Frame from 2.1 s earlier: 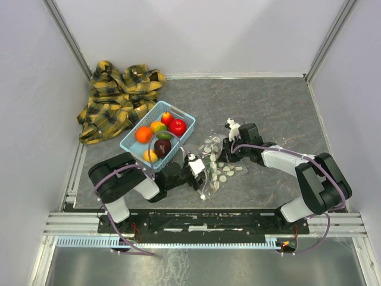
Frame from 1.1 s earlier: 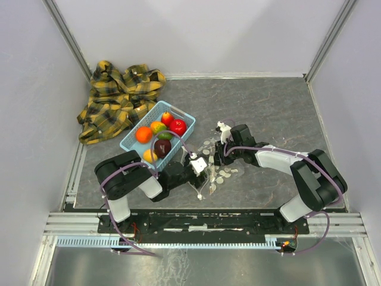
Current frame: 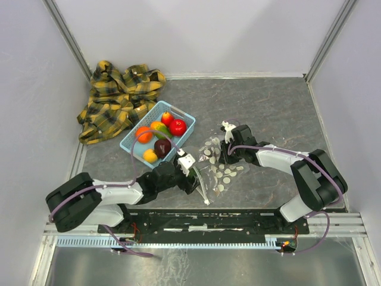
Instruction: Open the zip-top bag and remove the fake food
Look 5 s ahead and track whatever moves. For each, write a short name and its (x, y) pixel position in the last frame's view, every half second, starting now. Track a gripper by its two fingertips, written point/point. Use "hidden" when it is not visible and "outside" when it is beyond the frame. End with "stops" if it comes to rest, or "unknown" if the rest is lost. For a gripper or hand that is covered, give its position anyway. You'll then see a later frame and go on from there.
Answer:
green and yellow fake mango: (192, 175) (189, 178) (177, 160) hidden hidden (144, 151) (140, 151) stops
robot's left gripper: (191, 169)/(201, 181) (184, 175)/(196, 185) (174, 159)/(188, 166) (146, 144)/(160, 140) (134, 146)/(148, 138) (130, 149)/(145, 138) (137, 141)/(152, 132) (163, 150)/(174, 148) (183, 172)/(191, 179) (179, 172)/(189, 183) (182, 175)/(188, 183)
robot's right gripper: (219, 161)/(221, 161) (220, 161)/(221, 160) (219, 160)/(220, 159) (218, 157)/(220, 156) (218, 157)/(220, 157) (218, 155)/(220, 155) (218, 152)/(221, 150) (217, 150)/(220, 149) (216, 153)/(219, 151) (214, 148)/(217, 147) (211, 146)/(214, 145)

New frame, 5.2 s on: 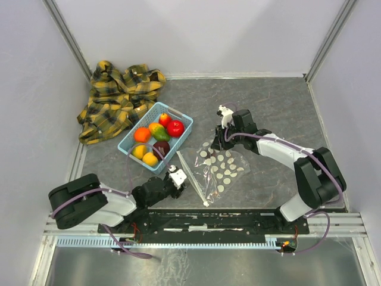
small dark purple fake fruit: (210, 153) (209, 153) (207, 153) (204, 153) (202, 153) (200, 154) (199, 155) (199, 158) (202, 163) stops
robot's left gripper: (183, 174)/(189, 183) (189, 169)/(195, 177) (192, 166)/(199, 175) (191, 163)/(199, 173) (189, 161)/(199, 174) (188, 161)/(198, 173) (187, 161)/(197, 173) (186, 160)/(197, 173) (187, 161)/(198, 174) (190, 164)/(199, 177) (190, 164)/(199, 177)
robot's right gripper: (212, 146)/(214, 145) (213, 147)/(214, 147) (214, 148)/(216, 147) (211, 147)/(213, 146) (207, 150)/(209, 149) (204, 141)/(205, 140) (201, 145)/(203, 144) (196, 150)/(198, 149) (201, 154)/(203, 152) (208, 158)/(212, 153) (212, 163)/(212, 154)

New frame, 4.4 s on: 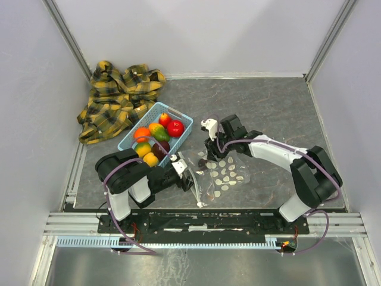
small dark purple fake fruit: (203, 163) (203, 163) (200, 166) (196, 170) (195, 171) (193, 172) (188, 178) (189, 176) (187, 171) (183, 162) (179, 154)
robot's left gripper: (190, 164)/(199, 177) (190, 164)/(199, 177) (191, 163)/(200, 176) (191, 163)/(200, 176) (191, 163)/(200, 176) (193, 166)/(198, 175) (192, 167)/(198, 176) (190, 171)/(196, 179) (185, 167)/(192, 172) (183, 160)/(190, 164) (179, 152)/(187, 154)
robot's right gripper: (208, 158)/(211, 153) (213, 163)/(212, 154) (206, 165)/(204, 160) (202, 171)/(201, 170) (200, 172)/(200, 172) (199, 173)/(199, 173) (204, 174)/(204, 174) (209, 162)/(209, 162) (216, 155)/(217, 152) (212, 151)/(216, 145) (209, 147)/(214, 141)

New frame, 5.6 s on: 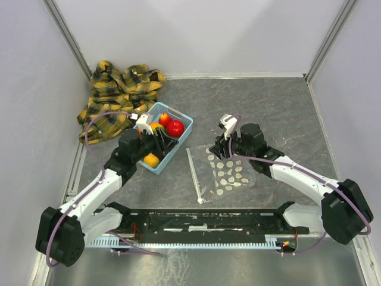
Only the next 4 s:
small dark purple fake fruit: (167, 142) (161, 139) (154, 136) (152, 136) (152, 138) stops
robot's left gripper: (169, 140)/(177, 141) (160, 135)/(169, 134) (150, 134)/(160, 132) (145, 136)/(155, 131) (138, 136)/(154, 126) (138, 132)/(154, 123) (148, 125)/(163, 122) (139, 94)/(158, 96) (144, 100)/(162, 102)
robot's right gripper: (209, 149)/(215, 143) (210, 149)/(216, 143) (210, 149)/(216, 143) (209, 150)/(215, 143) (210, 150)/(216, 144) (211, 148)/(220, 139) (226, 131)/(245, 126) (237, 94)/(260, 93) (250, 99)/(274, 99)

